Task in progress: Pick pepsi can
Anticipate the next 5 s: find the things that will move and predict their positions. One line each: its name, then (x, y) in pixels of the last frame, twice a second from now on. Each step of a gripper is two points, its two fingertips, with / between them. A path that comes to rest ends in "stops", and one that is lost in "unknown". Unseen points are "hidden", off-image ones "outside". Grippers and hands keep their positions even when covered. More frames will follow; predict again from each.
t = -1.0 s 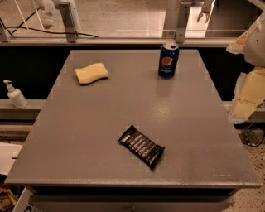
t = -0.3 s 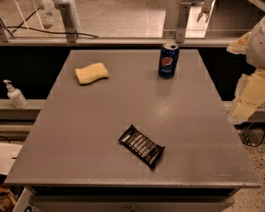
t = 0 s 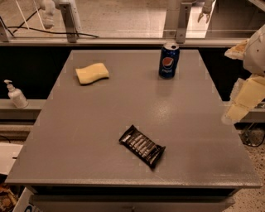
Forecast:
robot gripper with yellow fingers: (226, 121)/(226, 54) (208, 108)/(216, 52) (189, 94)/(205, 49) (182, 89)/(200, 49) (181, 90)/(200, 51) (175, 84)/(195, 49) (170, 79)/(191, 47) (164, 75)/(185, 46) (157, 74)/(176, 48) (158, 70)/(167, 55) (158, 69)/(164, 58)

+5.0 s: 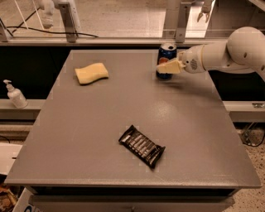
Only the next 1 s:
blue Pepsi can: (166, 61) (170, 53) (173, 43)
robot gripper with yellow fingers: (158, 69)/(164, 58) (161, 61)/(167, 50) (164, 53)/(171, 42)

